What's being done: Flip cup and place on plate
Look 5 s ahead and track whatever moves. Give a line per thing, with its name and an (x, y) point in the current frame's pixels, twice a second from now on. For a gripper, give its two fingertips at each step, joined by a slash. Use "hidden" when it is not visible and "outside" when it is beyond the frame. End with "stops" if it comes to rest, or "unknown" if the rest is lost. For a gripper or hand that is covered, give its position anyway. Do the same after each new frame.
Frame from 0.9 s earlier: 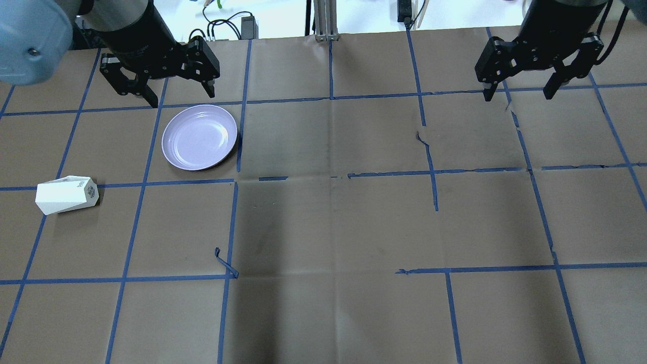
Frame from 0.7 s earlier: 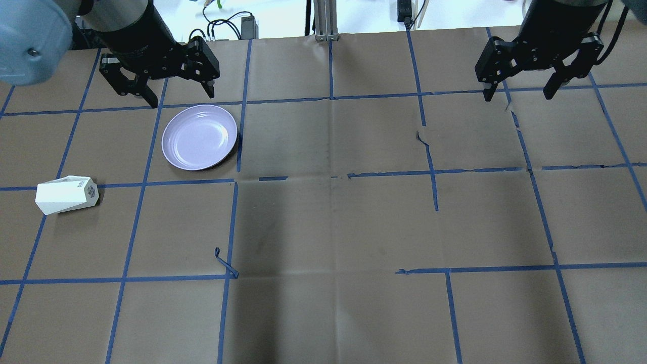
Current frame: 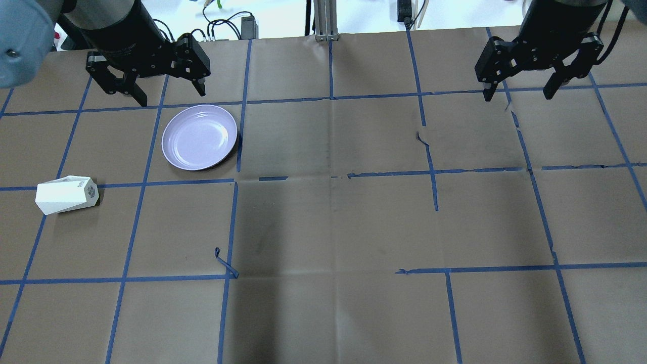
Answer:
white faceted cup: (67, 194) (67, 194) (67, 194) (67, 194) (67, 194) (67, 194) (67, 194) (67, 194) (63, 188) (51, 179) (17, 158)
robot's left gripper: (147, 103)/(200, 92) (49, 101)/(100, 90) outside outside outside (11, 187)/(8, 173) (47, 194)/(35, 182) (59, 192)/(43, 180) (62, 183)/(53, 176) (45, 170)/(44, 169) outside

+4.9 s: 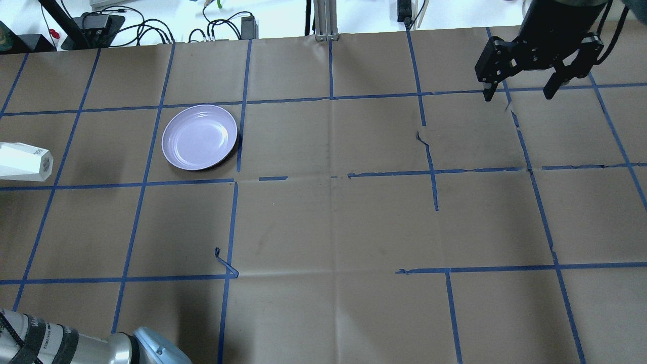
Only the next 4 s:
white faceted cup: (18, 162) (11, 142) (58, 102) (116, 93) (169, 91) (192, 112) (196, 127) stops
robot's left gripper: (3, 147)/(2, 146) outside (64, 83)/(66, 82) (151, 64)/(153, 64) (186, 79)/(188, 79) (205, 98)/(207, 98) (212, 114)/(214, 114) (205, 122)/(217, 122) (168, 112)/(208, 113)

